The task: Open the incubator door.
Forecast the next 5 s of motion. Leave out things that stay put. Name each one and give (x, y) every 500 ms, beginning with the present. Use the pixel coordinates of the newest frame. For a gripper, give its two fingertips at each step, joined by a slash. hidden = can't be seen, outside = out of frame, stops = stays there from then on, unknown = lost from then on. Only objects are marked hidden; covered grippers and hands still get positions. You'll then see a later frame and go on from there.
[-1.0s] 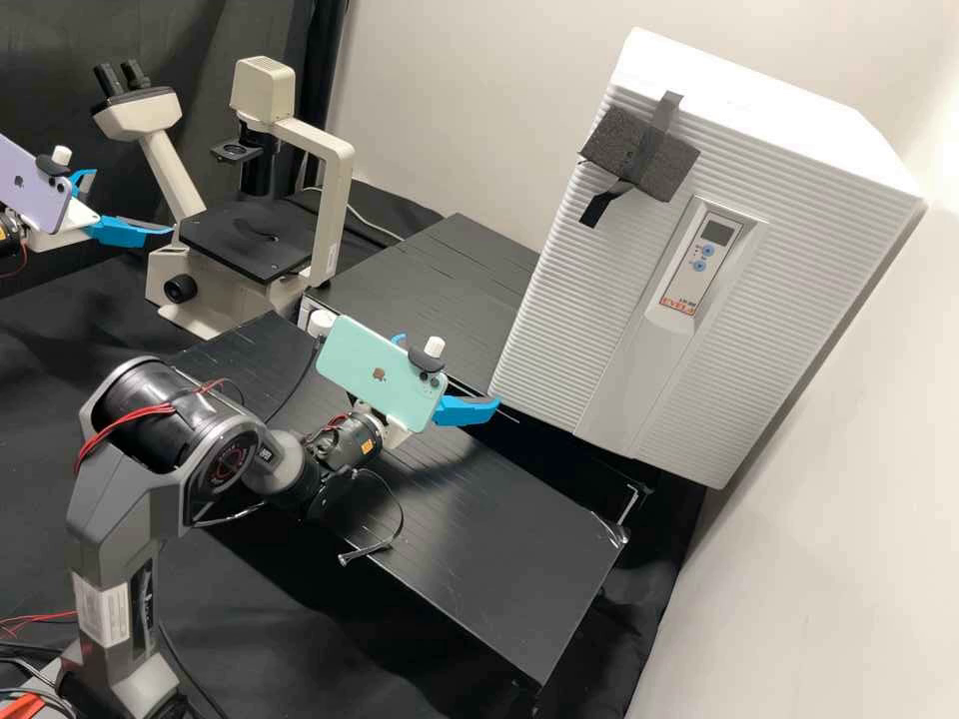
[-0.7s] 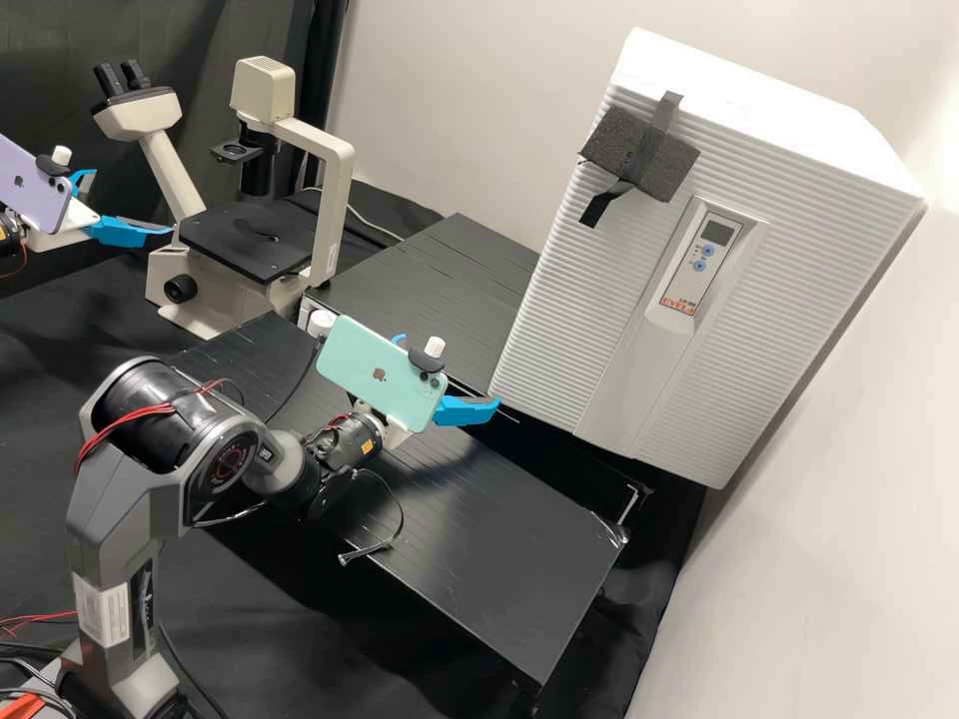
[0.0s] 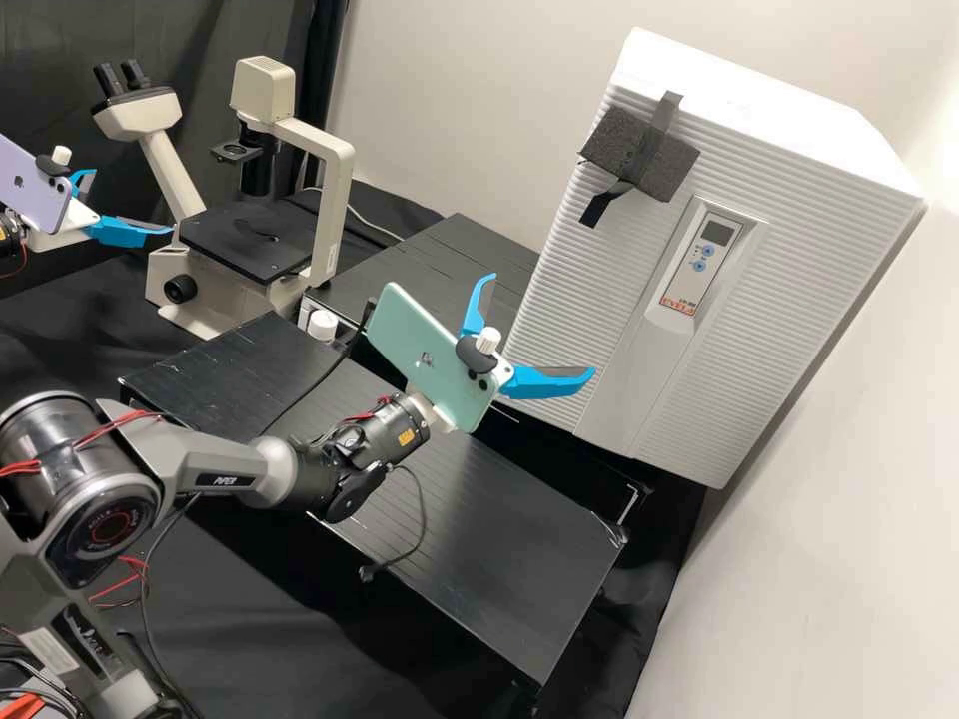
white ribbed incubator door: (689, 289) (689, 289) (689, 289) (689, 289) (689, 289) (689, 289) (689, 289) (689, 289) (689, 289) (690, 294) (700, 312)
robot's right gripper: (581, 377)/(484, 285) (608, 315)/(506, 224) (618, 313)/(523, 225) (608, 293)/(549, 238) (607, 287)/(547, 234) (599, 278)/(537, 227) (599, 284)/(538, 234) (597, 287)/(537, 238) (601, 294)/(539, 246) (609, 301)/(544, 252) (603, 323)/(536, 270)

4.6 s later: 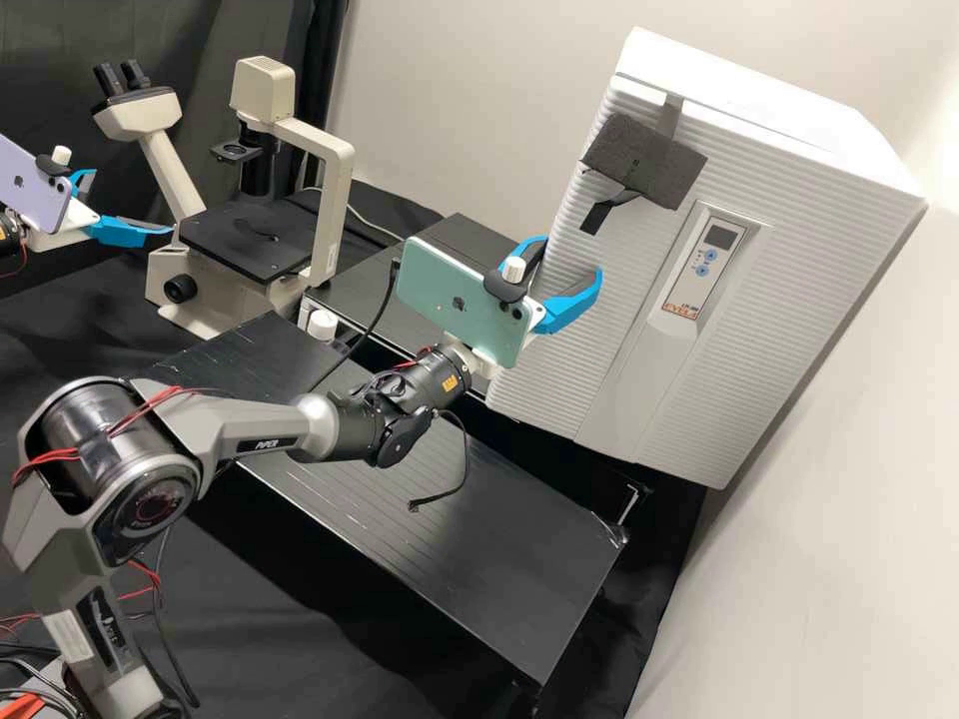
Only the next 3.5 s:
white ribbed incubator door: (691, 295) (702, 316) (713, 336) (718, 345) (713, 339) (713, 339) (716, 342) (728, 358)
robot's right gripper: (609, 303)/(544, 255) (602, 333)/(536, 277) (616, 428)/(532, 297) (610, 441)/(527, 303) (552, 377)/(448, 243) (540, 310)/(431, 228) (587, 407)/(518, 306) (604, 472)/(562, 364)

